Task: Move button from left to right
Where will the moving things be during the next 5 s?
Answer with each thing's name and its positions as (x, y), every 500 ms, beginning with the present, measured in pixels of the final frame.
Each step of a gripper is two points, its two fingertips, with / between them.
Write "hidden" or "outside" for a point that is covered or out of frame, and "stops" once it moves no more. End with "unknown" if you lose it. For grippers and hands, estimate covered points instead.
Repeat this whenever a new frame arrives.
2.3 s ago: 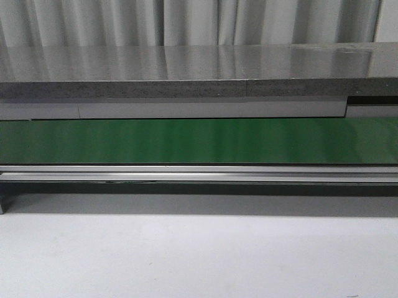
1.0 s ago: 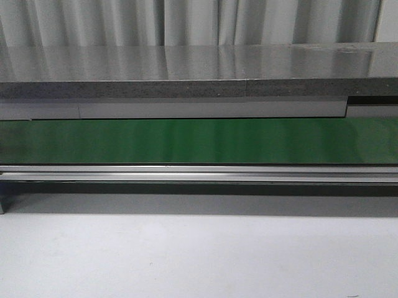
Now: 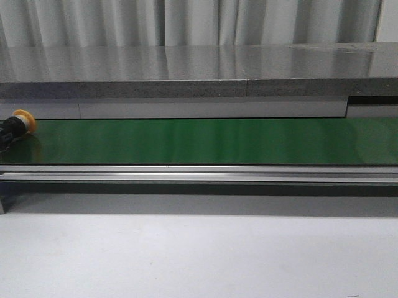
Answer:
black push button with yellow cap: (12, 130) (31, 133) (58, 133) (83, 133) (111, 133) (141, 133) (170, 133) (199, 133) (228, 133) (255, 133) (279, 133)
robot's right gripper: outside outside outside outside outside outside outside outside outside outside (315, 87)/(357, 92)

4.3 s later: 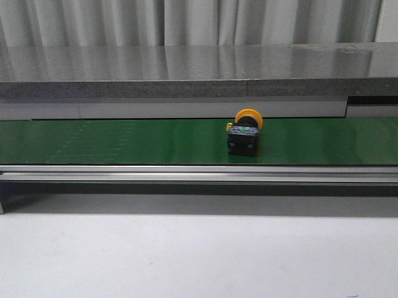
black push button with yellow cap: (245, 133) (269, 133) (293, 133) (328, 105) (369, 60) (394, 32) hidden hidden hidden hidden hidden
robot's right gripper: outside (343, 73)/(386, 79) (294, 106)/(337, 111) (289, 137)/(329, 140) (306, 114)/(335, 115) outside outside outside outside outside outside

